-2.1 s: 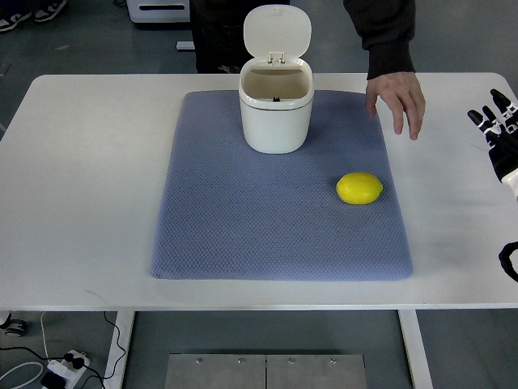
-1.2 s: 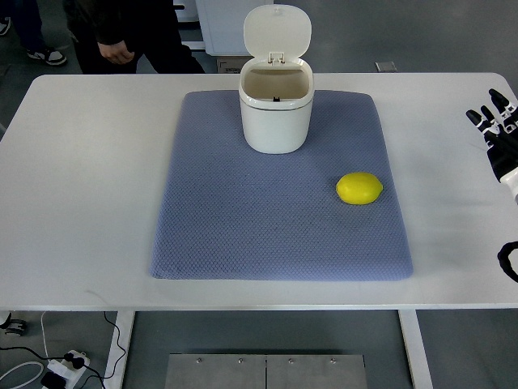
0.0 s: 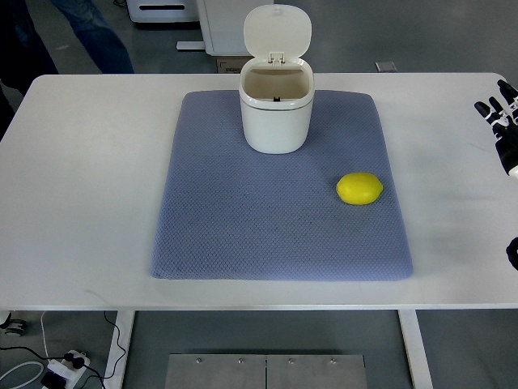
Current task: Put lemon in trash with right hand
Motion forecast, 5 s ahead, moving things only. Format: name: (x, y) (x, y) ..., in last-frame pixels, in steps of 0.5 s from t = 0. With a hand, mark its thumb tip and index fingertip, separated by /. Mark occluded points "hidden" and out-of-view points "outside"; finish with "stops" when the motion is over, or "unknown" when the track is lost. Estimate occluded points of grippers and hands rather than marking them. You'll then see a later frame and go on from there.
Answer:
yellow lemon: (359, 188) (359, 188) (359, 188) (359, 188) (359, 188) (359, 188) (359, 188) (359, 188) (359, 188) (359, 187) (363, 146)
black and white robot hand: (475, 103)/(499, 81) (476, 104)/(499, 77) (474, 103)/(496, 76) (428, 141)/(439, 102) (393, 169)/(395, 125) (378, 188)/(376, 144) (367, 205)/(361, 161) (364, 208)/(358, 166) (363, 208)/(358, 169) (363, 203)/(358, 169) (367, 161)/(361, 127)

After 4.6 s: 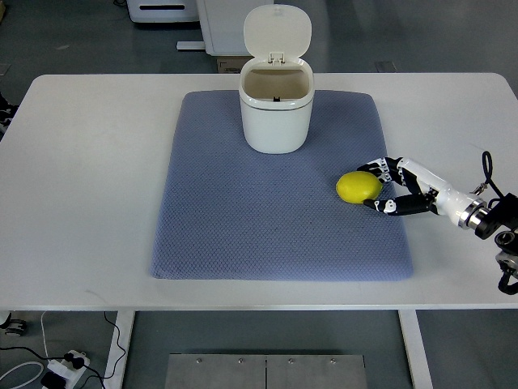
yellow lemon: (359, 187) (364, 135) (369, 84) (349, 55) (312, 50) (288, 60) (283, 72) (282, 77) hidden hidden hidden
black and white robot hand: (363, 202)/(358, 169) (368, 150)/(362, 117) (374, 99)/(367, 64) (354, 69)/(345, 34) (317, 63)/(308, 30) (292, 73)/(283, 41) (288, 85)/(278, 53) (302, 90)/(295, 56) (333, 93)/(332, 56) (366, 94)/(371, 55) (395, 102)/(408, 74)

